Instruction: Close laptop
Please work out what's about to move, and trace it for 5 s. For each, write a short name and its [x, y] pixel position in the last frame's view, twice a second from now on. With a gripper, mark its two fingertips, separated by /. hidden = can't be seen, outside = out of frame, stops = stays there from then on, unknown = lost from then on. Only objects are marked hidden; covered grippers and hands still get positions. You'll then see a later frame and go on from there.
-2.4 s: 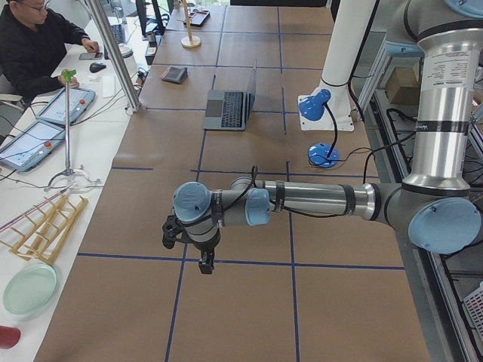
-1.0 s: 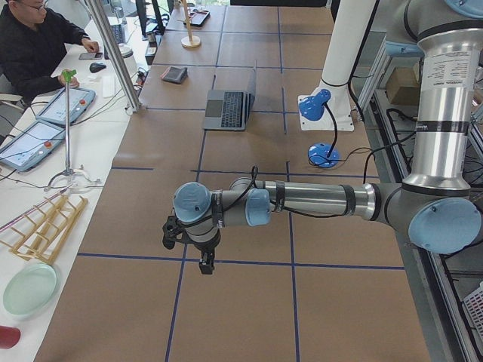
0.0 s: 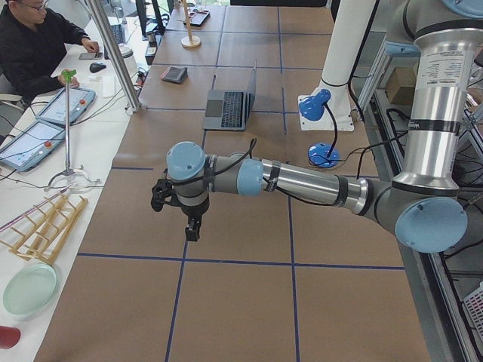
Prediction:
robot's left gripper: [197, 237]/[203, 210] [210, 164]/[213, 142] [234, 107]/[234, 88] [255, 89]/[253, 75] [266, 79]/[266, 79] [269, 85]/[269, 85] [268, 92]/[268, 92] [259, 92]/[259, 92] [240, 93]/[240, 93] [230, 98]/[230, 98] [224, 104]/[224, 104]
robot's right gripper: outside outside [245, 12]/[246, 10] [257, 43]/[258, 42] [272, 58]/[272, 58] [273, 69]/[273, 69] [265, 73]/[265, 73] [257, 73]/[257, 73] [247, 72]/[247, 72] [233, 78]/[233, 78] [224, 86]/[224, 86]

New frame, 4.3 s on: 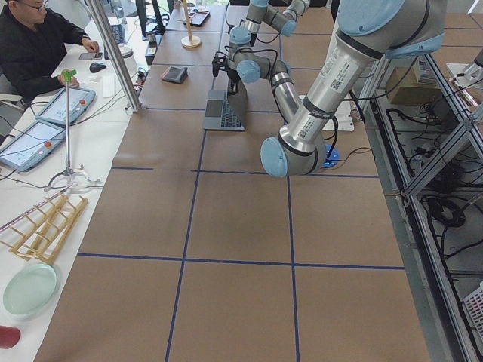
robot's left gripper: [233, 95]/[233, 95] [227, 102]/[227, 102] [221, 107]/[221, 107] [213, 114]/[213, 114] [211, 121]/[211, 121] [207, 119]/[207, 118] [200, 125]/[200, 113] [191, 157]/[197, 140] [180, 218]/[190, 196] [191, 268]/[199, 240] [200, 274]/[207, 246]
robot's right gripper: [239, 74]/[239, 74] [228, 82]/[228, 82] [221, 89]/[221, 89] [216, 84]/[216, 84] [212, 74]/[212, 74] [210, 68]/[210, 68] [214, 49]/[216, 45] [227, 25]/[225, 17] [238, 6]/outside [241, 5]/outside [244, 4]/outside

